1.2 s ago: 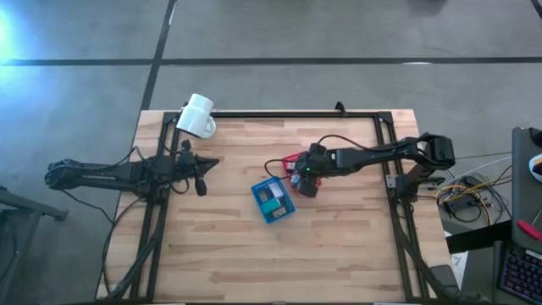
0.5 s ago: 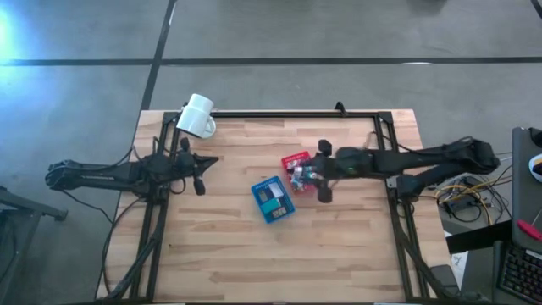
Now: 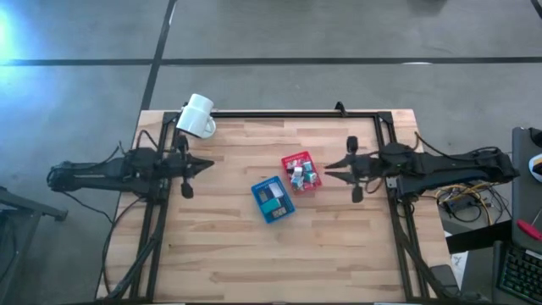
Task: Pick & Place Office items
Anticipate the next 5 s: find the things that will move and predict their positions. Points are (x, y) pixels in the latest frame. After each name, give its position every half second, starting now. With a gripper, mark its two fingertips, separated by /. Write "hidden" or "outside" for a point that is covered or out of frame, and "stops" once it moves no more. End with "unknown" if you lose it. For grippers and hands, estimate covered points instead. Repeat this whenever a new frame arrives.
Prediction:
robot's left gripper: (214, 162)/(215, 162) (208, 161)/(208, 161) (211, 173)/(211, 173) (214, 175)/(214, 175) (214, 176)/(214, 176) (213, 171)/(214, 171) stops
robot's right gripper: (324, 172)/(324, 169) (342, 179)/(342, 179) stops

